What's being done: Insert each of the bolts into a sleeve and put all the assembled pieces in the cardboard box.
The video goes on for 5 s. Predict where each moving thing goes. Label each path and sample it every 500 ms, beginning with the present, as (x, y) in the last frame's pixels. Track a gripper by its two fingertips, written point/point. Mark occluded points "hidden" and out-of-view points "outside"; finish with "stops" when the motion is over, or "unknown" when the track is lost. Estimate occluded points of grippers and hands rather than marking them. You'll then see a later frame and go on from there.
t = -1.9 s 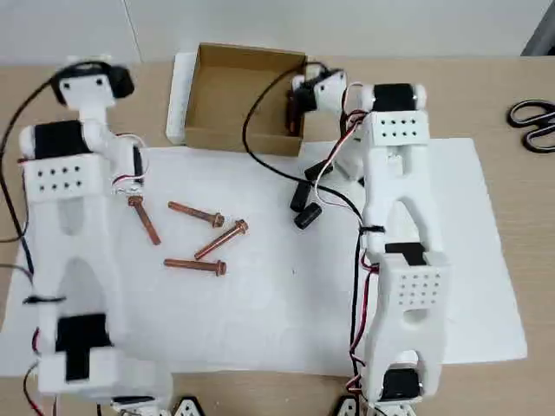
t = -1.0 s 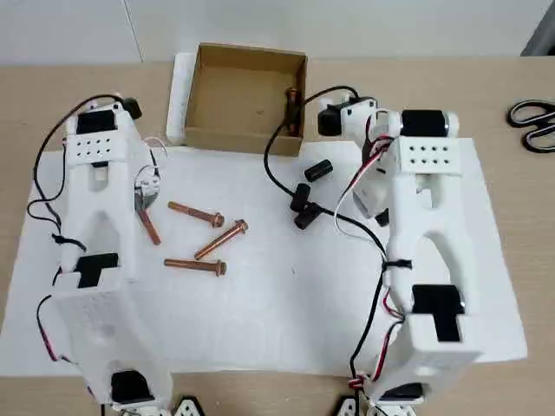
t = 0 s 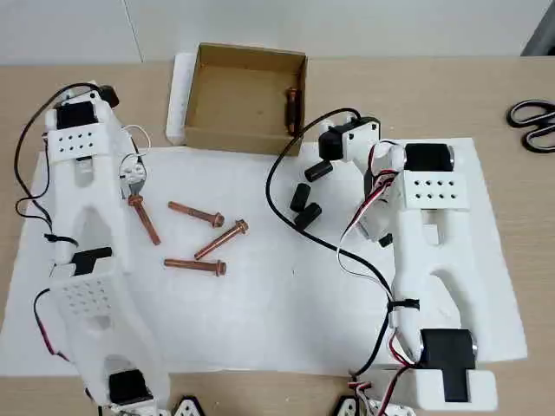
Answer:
copper bolt: (144, 219) (144, 219) (144, 219) (143, 219) (142, 220) (143, 208) (147, 175) (152, 142) (186, 159) (203, 196) (212, 221)
black sleeve: (389, 238) (389, 238) (389, 238) (389, 238) (389, 238) (389, 238) hidden hidden (355, 252) (326, 253) (301, 282)
left gripper: (122, 200)/(135, 198) (123, 207)/(139, 204) (126, 214)/(143, 212) (129, 220)/(145, 217) (132, 220)/(145, 217) (136, 204)/(147, 201) (141, 165)/(152, 163) (146, 126)/(157, 125) (177, 142)/(191, 142) (192, 184)/(209, 184) (197, 207)/(215, 207)
right gripper: (383, 232)/(394, 244) (383, 232)/(394, 244) (383, 232)/(394, 244) (383, 232)/(394, 244) (383, 232)/(394, 244) (382, 236)/(393, 244) (379, 245)/(392, 246) (376, 254)/(391, 247) (348, 262)/(365, 251) (322, 265)/(339, 249) (288, 284)/(310, 274)

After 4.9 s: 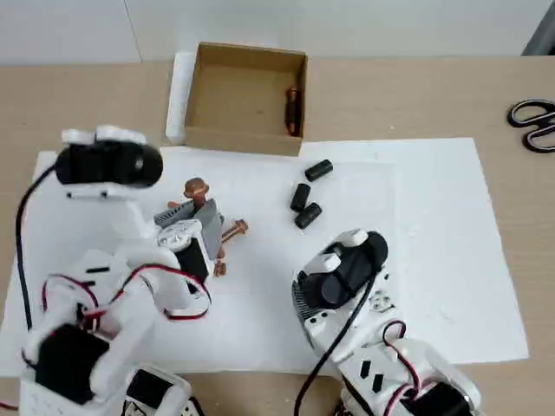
copper bolt: (207, 216) (230, 244) (238, 244) (241, 241) (243, 243) (249, 249) (248, 258) (251, 268) (255, 277) (260, 285) (271, 289)
black sleeve: (307, 283) (277, 282) (267, 285) (265, 287) (265, 287) (261, 292) (264, 289) (262, 287) (261, 286) (261, 286) (269, 290)
left gripper: (193, 201)/(211, 200) (213, 233)/(232, 232) (222, 230)/(242, 229) (225, 227)/(244, 225) (226, 229)/(245, 227) (236, 234)/(254, 235) (234, 248)/(252, 248) (238, 255)/(259, 260) (241, 263)/(265, 273) (241, 265)/(269, 279) (230, 249)/(265, 260)
right gripper: (294, 284)/(316, 274) (264, 283)/(286, 273) (252, 289)/(275, 277) (250, 291)/(274, 280) (250, 290)/(274, 279) (248, 301)/(271, 285) (251, 297)/(273, 282) (250, 297)/(272, 281) (249, 296)/(271, 280) (249, 296)/(272, 279) (254, 296)/(278, 281)

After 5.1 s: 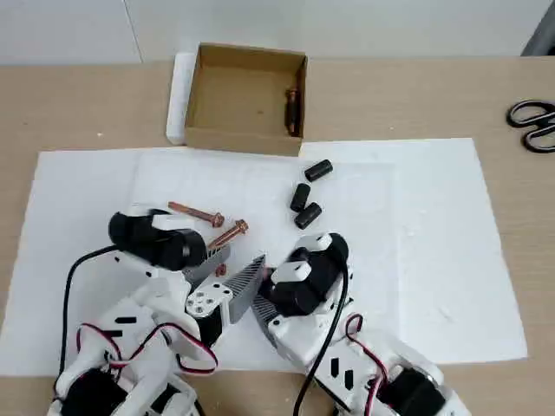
copper bolt: (273, 290) (280, 280) (304, 246) (309, 205) (295, 162) (281, 120) (270, 82) (270, 69) hidden hidden (284, 101)
black sleeve: (271, 291) (279, 277) (304, 244) (309, 202) (295, 160) (281, 118) (270, 80) (270, 64) hidden hidden (282, 107)
cardboard box: (246, 99) (246, 99) (246, 99) (247, 98) (248, 93) (249, 88) (251, 84) (253, 81) (257, 76) (255, 78) (253, 81)
left gripper: (228, 246)/(265, 256) (206, 225)/(214, 228) (172, 199)/(179, 200) (175, 182)/(183, 183) (172, 193)/(180, 194) (168, 203)/(177, 205) (166, 211)/(174, 213) stops
right gripper: (255, 296)/(279, 282) (265, 273)/(288, 266) (291, 240)/(312, 235) (297, 204)/(316, 197) (285, 162)/(303, 157) (272, 121)/(290, 116) (262, 83)/(279, 80) (261, 69)/(279, 65) (262, 76)/(282, 72) (269, 93)/(289, 89) (275, 109)/(295, 106)

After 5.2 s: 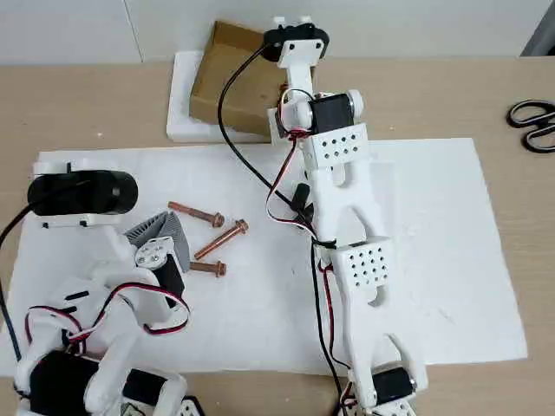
black sleeve: (300, 197) (300, 197) (300, 197) (300, 197) (300, 197) (299, 198) (299, 199) (303, 199) (304, 192) (330, 186) (360, 224)
left gripper: (166, 211)/(174, 213) (166, 213)/(174, 215) (166, 217)/(174, 218) (166, 217)/(174, 218) (166, 217)/(175, 218) (167, 218)/(176, 219) (168, 220)/(176, 220) (168, 220)/(177, 221) (168, 220)/(177, 221) (163, 203)/(172, 204) (180, 189)/(188, 191)
right gripper: (276, 112)/(296, 108) (283, 136)/(302, 133) (290, 195)/(309, 192) (286, 202)/(306, 198) (285, 200)/(306, 196) (287, 201)/(307, 197) (289, 202)/(307, 198) (294, 201)/(312, 198) (295, 192)/(314, 189) (320, 186)/(340, 184) (350, 223)/(370, 222)

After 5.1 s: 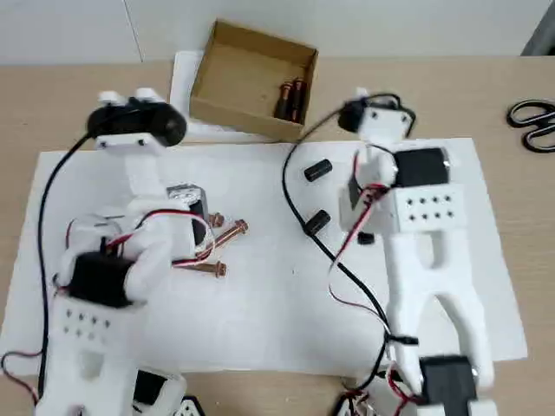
copper bolt: (222, 239) (222, 239) (222, 239) (222, 239) (222, 239) (222, 239) (222, 239) (221, 238) (222, 237) (225, 225) (211, 194)
black sleeve: (366, 233) (378, 257) (388, 276) (388, 276) (388, 276) (388, 276) (388, 276) (388, 276) (388, 276) (388, 276) (390, 268)
left gripper: (185, 187)/(193, 188) (203, 210)/(210, 212) (217, 228)/(225, 232) (220, 227)/(229, 235) (223, 227)/(233, 238) (224, 225)/(234, 238) (221, 223)/(232, 236) (221, 225)/(232, 237) (223, 229)/(233, 239) (224, 219)/(234, 227) (208, 187)/(219, 192)
right gripper: (356, 232)/(376, 232) (368, 255)/(388, 256) (378, 274)/(398, 276) (378, 274)/(398, 276) (378, 274)/(398, 276) (378, 274)/(398, 276) (378, 274)/(398, 276) (378, 274)/(398, 276) (378, 274)/(398, 276) (378, 274)/(398, 276) (380, 266)/(400, 268)

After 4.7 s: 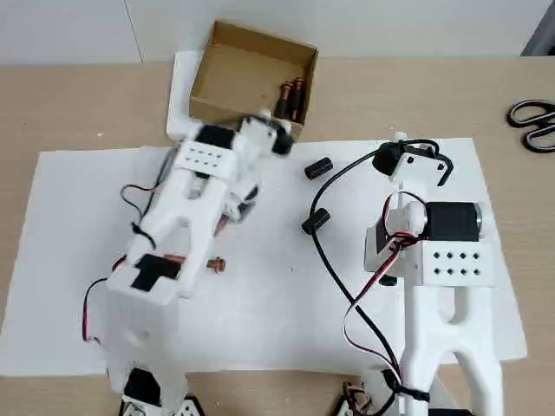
copper bolt: (226, 218) (200, 179) (187, 162) (202, 164) (224, 171) (245, 178) (258, 182) (227, 201) (222, 221) (242, 216) (255, 225)
black sleeve: (388, 276) (391, 263) hidden hidden hidden (285, 261) (282, 255) (282, 243) (280, 250) (277, 262) (277, 263)
left gripper: (225, 211)/(234, 218) (198, 171)/(208, 175) (181, 147)/(194, 149) (194, 146)/(208, 145) (212, 149)/(227, 147) (231, 153)/(247, 149) (246, 158)/(263, 154) (210, 180)/(230, 174) (203, 203)/(224, 197) (222, 199)/(243, 194) (236, 208)/(258, 203)
right gripper: (378, 274)/(398, 276) (381, 261)/(401, 263) (351, 267)/(371, 263) (324, 268)/(346, 261) (300, 267)/(323, 258) (275, 265)/(299, 255) (267, 259)/(292, 248) (267, 246)/(291, 236) (265, 254)/(290, 242) (263, 266)/(289, 251) (263, 267)/(289, 251)

